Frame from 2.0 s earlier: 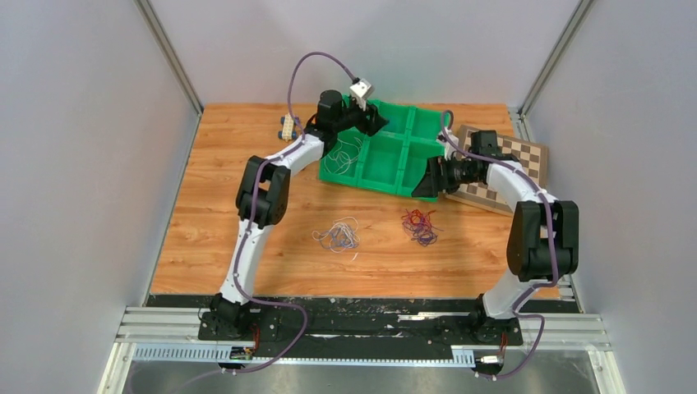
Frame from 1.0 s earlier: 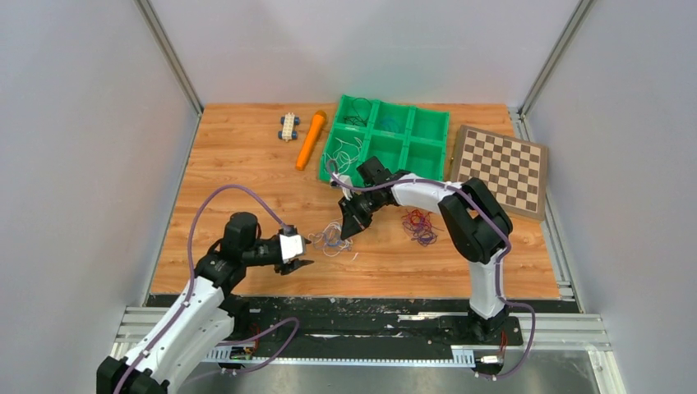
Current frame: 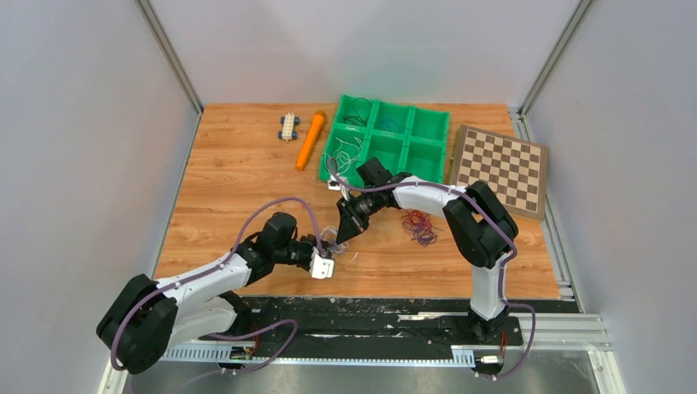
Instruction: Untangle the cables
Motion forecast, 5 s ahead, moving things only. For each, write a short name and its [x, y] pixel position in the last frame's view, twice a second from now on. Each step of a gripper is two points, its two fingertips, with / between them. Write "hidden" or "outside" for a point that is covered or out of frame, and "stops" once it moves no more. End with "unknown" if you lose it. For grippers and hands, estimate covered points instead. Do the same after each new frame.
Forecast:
white cable: [331, 241] [326, 235] [323, 217] [320, 198] [309, 146] [289, 110] [284, 87] [294, 87] [276, 89] [251, 94] [252, 84]
blue cable: [333, 242] [329, 236] [331, 235] [332, 234] [334, 237] [326, 219] [298, 202] [313, 198] [305, 201] [269, 202] [270, 190]
robot's left gripper: [334, 247]/[332, 257] [325, 249]/[325, 249] [310, 240]/[310, 240] [295, 182]/[295, 182] [248, 57]/[248, 57] outside outside outside outside outside outside
robot's right gripper: [337, 242]/[337, 242] [338, 236]/[339, 236] [350, 236]/[351, 235] [356, 237]/[357, 237] [357, 238]/[358, 237] [358, 241]/[361, 237] [360, 203]/[369, 187] [315, 184]/[320, 172] [329, 225]/[330, 225] [336, 243]/[342, 233] [289, 185]/[300, 161]

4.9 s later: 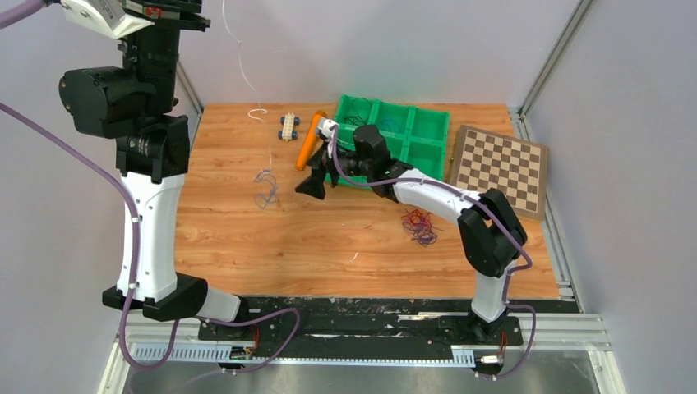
white cable: [251, 85] [253, 73] [229, 63] [239, 109] [290, 113] [319, 115] [329, 115] [334, 112] [338, 109] [340, 121] [342, 139]
blue cable: [266, 189] [297, 199] [310, 219] [314, 227] stops
robot's left gripper: outside outside outside outside [287, 8]/[287, 8] [298, 30]/[298, 30] [307, 35]/[307, 35] [321, 41]/[321, 41] [319, 0]/[319, 0] [327, 5]/[327, 5] [328, 47]/[328, 47]
robot's right gripper: [296, 189]/[307, 165] [270, 173]/[273, 169] [295, 227]/[304, 215] [300, 168]/[312, 147] [297, 155]/[303, 132] [307, 135]/[313, 116] [335, 142]/[352, 127] [352, 121]/[375, 112] [365, 130]/[386, 125] [376, 128]/[396, 124] [377, 131]/[391, 127]

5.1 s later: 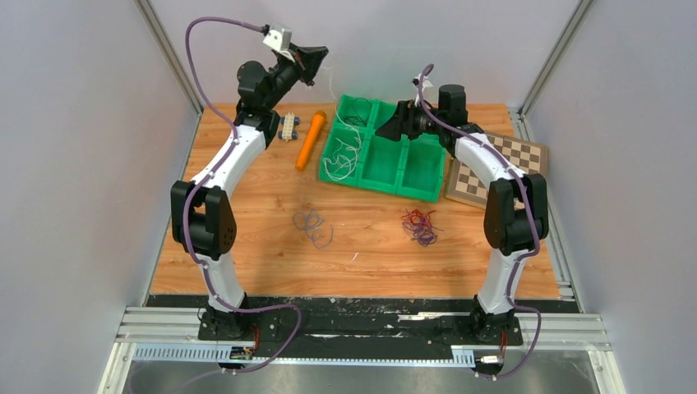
white cable: [342, 141] [342, 152] [342, 158] stops
blue cable: [314, 227] [314, 227] [314, 227] [314, 227] [314, 227] [314, 227] [323, 225] [345, 159] [373, 84] [389, 120] [391, 125]
robot's left gripper: [325, 48]/[325, 48] [319, 74]/[319, 74] [357, 117]/[357, 117] [351, 146]/[351, 146] [337, 158]/[345, 157] [297, 150]/[317, 165] [300, 219]/[314, 225] [334, 160]/[334, 160] [364, 80]/[364, 80] [383, 106]/[388, 111] [355, 65]/[374, 86]
robot's right gripper: [376, 132]/[389, 129] [361, 154]/[370, 152] [390, 145]/[400, 146] [393, 149]/[402, 149] [394, 150]/[403, 150] [394, 170]/[405, 167] [396, 195]/[409, 190] [432, 183]/[447, 181] [434, 177]/[449, 175] [432, 171]/[446, 170] [422, 186]/[436, 181]

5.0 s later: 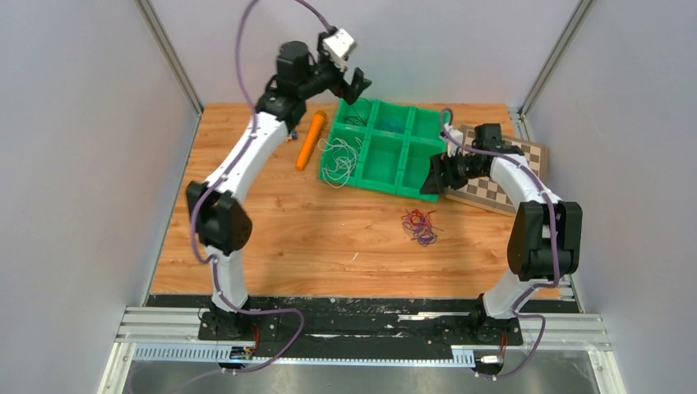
red cable: [417, 221] [411, 227] [391, 223] [372, 218] [366, 219] [367, 222] [334, 222] [313, 213] [313, 192] [308, 144] [302, 91]
purple cable: [423, 233] [420, 237] [401, 235] [380, 230] [373, 236] [376, 243] [362, 249] [342, 243] [345, 244] [356, 246] [366, 250]
thin pink cable: [420, 230] [418, 235] [399, 233] [379, 228] [373, 234] [376, 241] [361, 249] [340, 243] [344, 244] [355, 247] [366, 251]
robot's left gripper: [349, 59]/[369, 81] [296, 130]/[314, 148] [324, 205]/[330, 216] [347, 210]/[349, 216] [355, 210]/[358, 217] [349, 210]/[349, 210] [312, 183]/[312, 183] [307, 185]/[307, 185] [307, 174]/[307, 174] [284, 101]/[284, 101] [261, 15]/[261, 15]
robot's right gripper: [420, 191]/[435, 186] [408, 226]/[408, 226] [370, 205]/[370, 204] [365, 211]/[365, 210] [364, 215]/[364, 214] [381, 219]/[382, 217] [409, 234]/[410, 232] [369, 217]/[379, 196] [308, 234]/[315, 219] [333, 239]/[338, 234] [347, 248]/[352, 242]

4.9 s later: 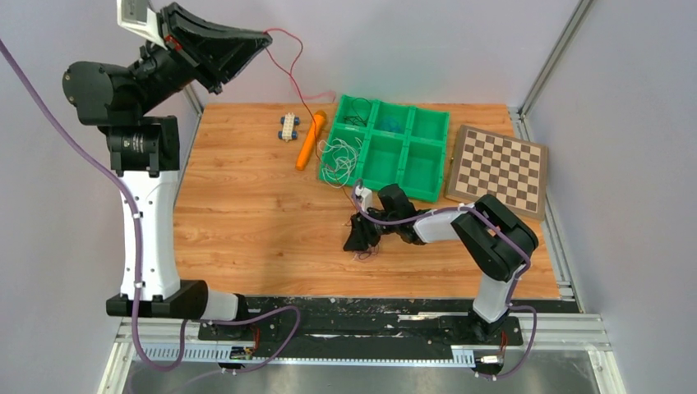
red cable: [305, 100] [289, 57] [311, 60] [350, 106] [366, 119] [386, 128] [434, 78] [427, 108] [425, 127] stops
robot's left gripper: [267, 35]/[267, 35] outside outside [337, 69]/[337, 69] [361, 103]/[361, 103] [345, 83]/[350, 101] [309, 83]/[320, 92] [309, 92]/[320, 96] [305, 93]/[317, 97] [299, 145]/[313, 150] [344, 232]/[350, 238]
robot's right gripper: [345, 247]/[350, 242] [350, 249]/[356, 243] [355, 227]/[366, 211] [355, 154]/[368, 122] [357, 126]/[367, 106] [391, 92]/[392, 91] [433, 51]/[434, 51] [429, 82]/[430, 82] [419, 116]/[434, 112] [405, 151]/[418, 136] [386, 242]/[394, 235]

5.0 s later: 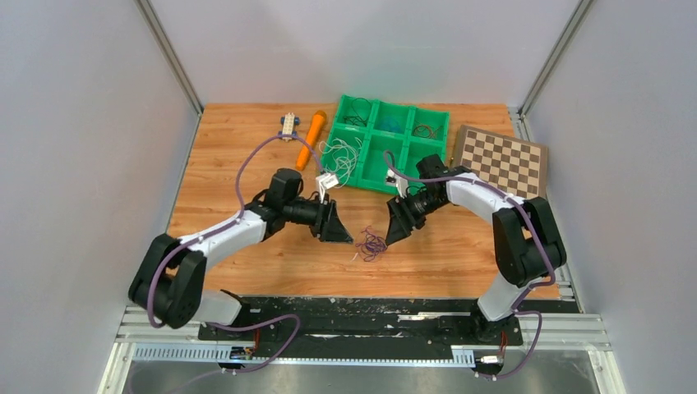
thin pink cable: [371, 244] [371, 245] [371, 247] [366, 232] [361, 216] [348, 170] [315, 89] [328, 84] [366, 122] [380, 141] [381, 166]
robot's left gripper: [347, 233]/[352, 239] [361, 234]/[367, 239] [368, 234]/[368, 234] [361, 222]/[361, 222] [335, 169]/[335, 169] [316, 98]/[316, 98] [294, 29]/[294, 29] [315, 43]/[315, 43] [363, 64]/[363, 64] [390, 99]/[390, 99] [380, 138]/[385, 146]
robot's right gripper: [386, 243]/[394, 237] [377, 246]/[389, 239] [372, 243]/[386, 236] [364, 239]/[373, 234] [365, 240]/[374, 234] [364, 241]/[374, 234] [362, 243]/[375, 233] [370, 230]/[382, 216] [411, 199]/[427, 191] [427, 193]/[444, 190] [423, 195]/[438, 193]

